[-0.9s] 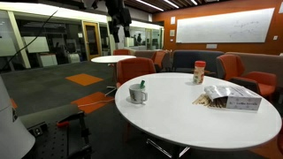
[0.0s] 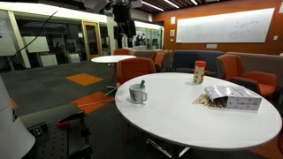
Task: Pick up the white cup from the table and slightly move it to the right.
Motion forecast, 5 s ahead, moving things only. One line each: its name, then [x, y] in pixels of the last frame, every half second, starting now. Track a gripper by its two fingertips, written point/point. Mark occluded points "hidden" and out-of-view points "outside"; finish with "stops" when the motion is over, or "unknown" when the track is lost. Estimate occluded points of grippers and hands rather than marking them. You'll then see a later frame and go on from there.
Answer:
white cup: [138, 94] [138, 94] [138, 94] [139, 93] [139, 93] [139, 93] [139, 93] [140, 94] [148, 89] [154, 83] [152, 84]
green marker: [140, 89] [140, 89] [140, 89] [139, 88] [138, 88] [138, 88] [139, 88] [141, 88] [149, 84] [155, 79] [154, 81]
gripper: [131, 48]/[121, 49] [136, 72]/[125, 69] [141, 84]/[129, 83] [139, 84]/[128, 84] [136, 85]/[125, 85] [133, 89]/[125, 89] [132, 90]/[131, 90] [133, 90]/[133, 90] [143, 87]/[143, 87] [151, 79]/[151, 79] [150, 81]/[150, 81]

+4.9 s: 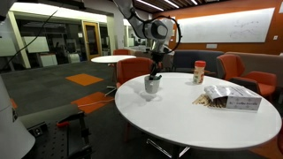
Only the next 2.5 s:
gripper: [151, 81]/[151, 81] [149, 80]/[149, 80] [150, 81]/[150, 81] [151, 76]/[151, 74] [154, 64]/[151, 63] [157, 55]/[149, 57]

